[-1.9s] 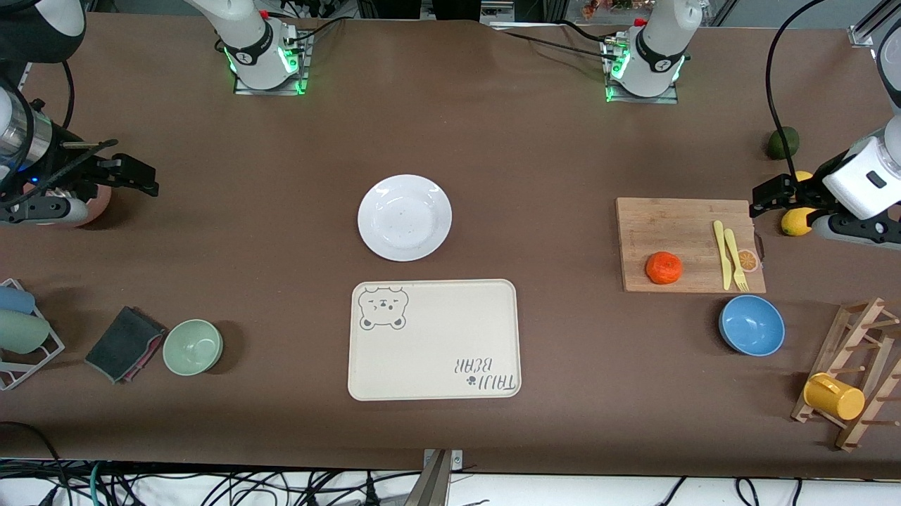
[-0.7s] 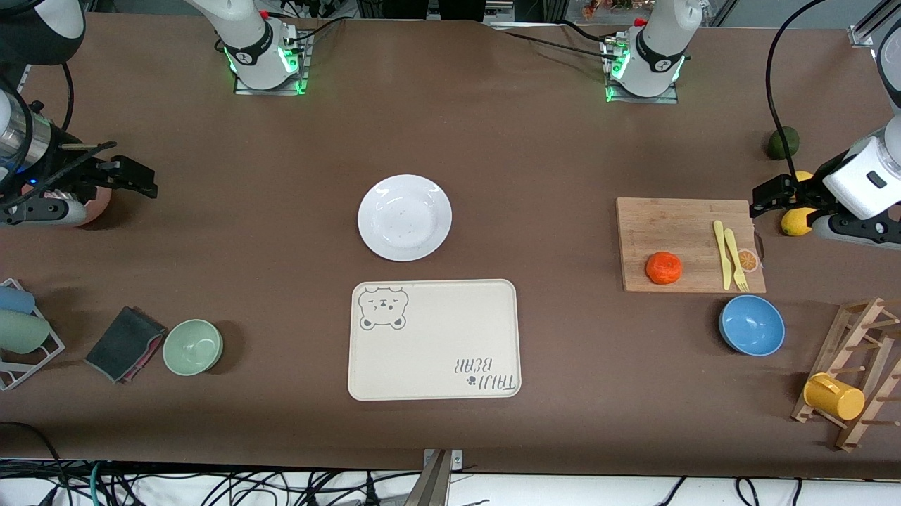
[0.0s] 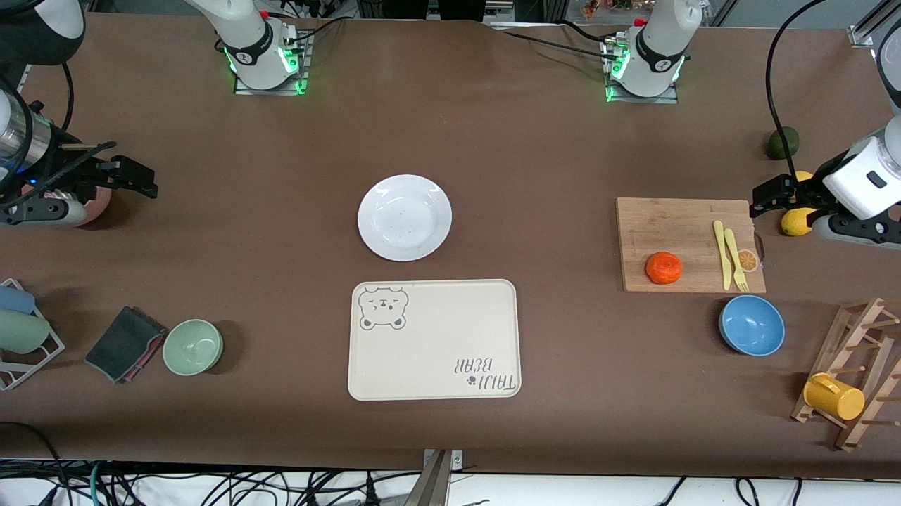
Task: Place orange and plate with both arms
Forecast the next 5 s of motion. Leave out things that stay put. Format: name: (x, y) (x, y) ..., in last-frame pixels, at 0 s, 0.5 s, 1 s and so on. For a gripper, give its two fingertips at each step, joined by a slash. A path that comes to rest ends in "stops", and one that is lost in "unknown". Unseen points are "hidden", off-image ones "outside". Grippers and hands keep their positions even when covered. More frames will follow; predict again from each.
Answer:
orange: (663, 267) (663, 267) (663, 267) (663, 267) (663, 267) (663, 267) (663, 267) (661, 269) (639, 267) (539, 246) hidden
robot's left gripper: (753, 212)/(805, 221) (753, 212)/(805, 221) (748, 214)/(801, 223) (721, 234)/(771, 245) (674, 262)/(716, 272) (660, 268)/(699, 276) (654, 263)/(691, 271) (645, 264)/(680, 272) (632, 268)/(659, 275) (500, 232)/(529, 233) (408, 199)/(436, 201)

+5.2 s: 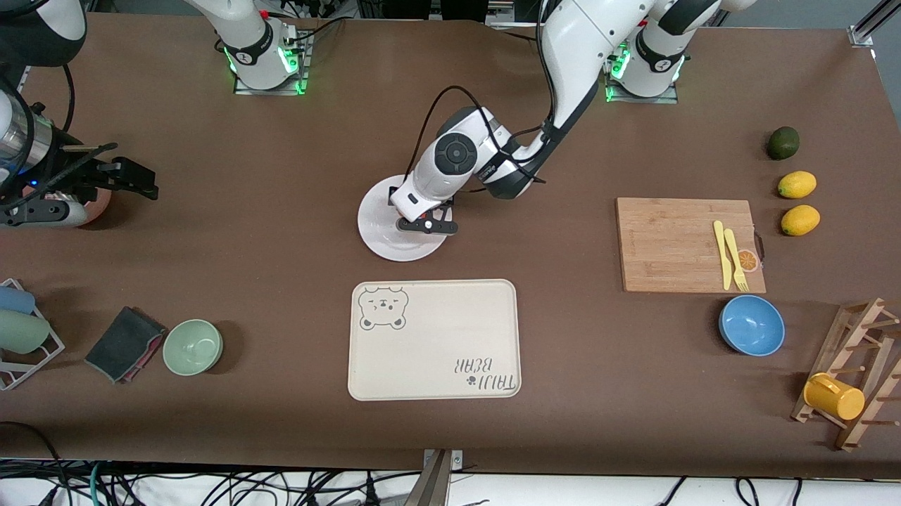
robot's left gripper: (397, 203)/(424, 205) (392, 213)/(429, 217) (454, 236)/(494, 234) (558, 267)/(598, 269) (595, 277)/(635, 282) (644, 285)/(684, 294) (705, 281)/(750, 292) (733, 273)/(783, 284) (752, 247)/(810, 258) (758, 222)/(813, 235) (766, 181)/(822, 197)
robot's right gripper: (98, 196)/(153, 194) (98, 196)/(153, 194) (98, 196)/(153, 194) (98, 197)/(153, 195) (102, 216)/(155, 214) (106, 225)/(159, 223) (131, 243)/(181, 240) (136, 244)/(186, 238) (236, 242)/(268, 233) (298, 239)/(321, 230) (348, 233)/(369, 227)

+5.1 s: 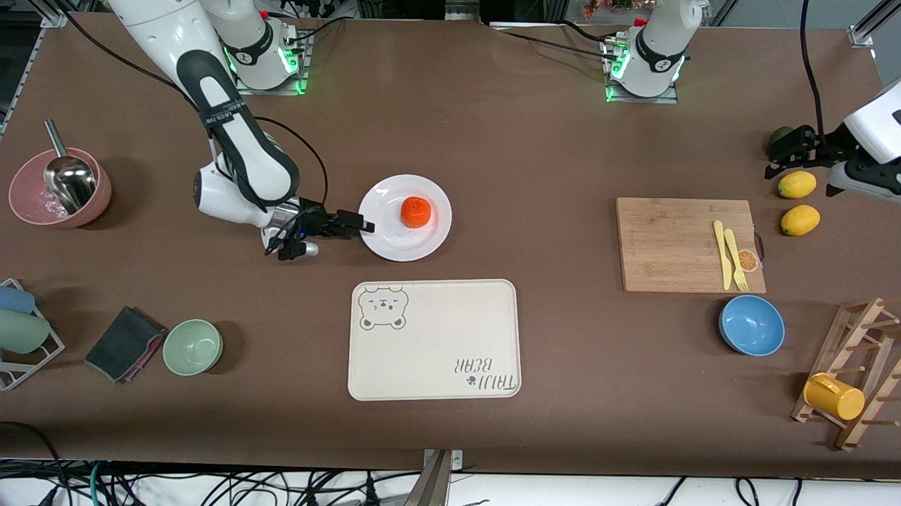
orange: (415, 212) (415, 212) (417, 220) (421, 234) (419, 248) (406, 305) (413, 318) (421, 332) (428, 343) stops
white plate: (404, 218) (404, 218) (405, 218) (406, 221) (400, 242) (390, 292) (399, 306) (407, 320) (414, 332) stops
robot's right gripper: (353, 234)/(373, 228) (358, 230)/(374, 227) (367, 230)/(374, 228) (371, 229)/(373, 229) (362, 251)/(364, 250) (346, 305)/(347, 305) (367, 332)/(368, 332) (374, 333)/(376, 333) (374, 332)/(377, 332) (365, 337)/(375, 337) (321, 335)/(334, 332)

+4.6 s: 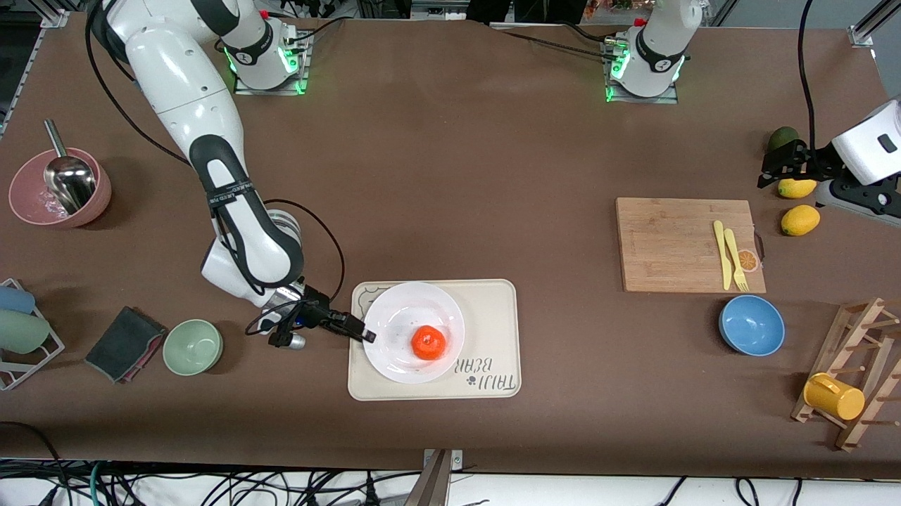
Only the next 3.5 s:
robot's right gripper: (364, 338)/(374, 338) (309, 332)/(322, 328) (217, 289)/(241, 277) (146, 243)/(189, 236) (114, 200)/(164, 196) (107, 198)/(159, 195) (77, 186)/(132, 185) (77, 180)/(132, 179)

